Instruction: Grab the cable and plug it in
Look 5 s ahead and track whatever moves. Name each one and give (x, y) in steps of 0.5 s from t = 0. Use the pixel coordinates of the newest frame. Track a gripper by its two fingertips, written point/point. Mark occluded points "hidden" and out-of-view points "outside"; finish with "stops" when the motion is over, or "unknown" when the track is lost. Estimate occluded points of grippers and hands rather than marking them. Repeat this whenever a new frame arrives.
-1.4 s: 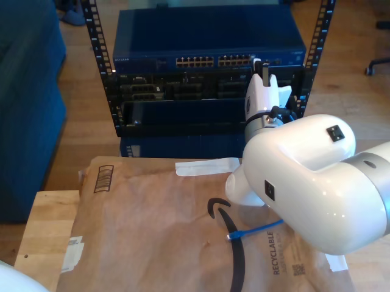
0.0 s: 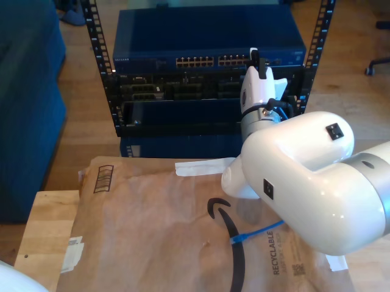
robot's right gripper: (251, 54)/(249, 64) (255, 65)/(254, 71) (254, 66)/(254, 68) (255, 68)/(253, 84) (290, 57)/(300, 89) outside outside outside outside outside outside

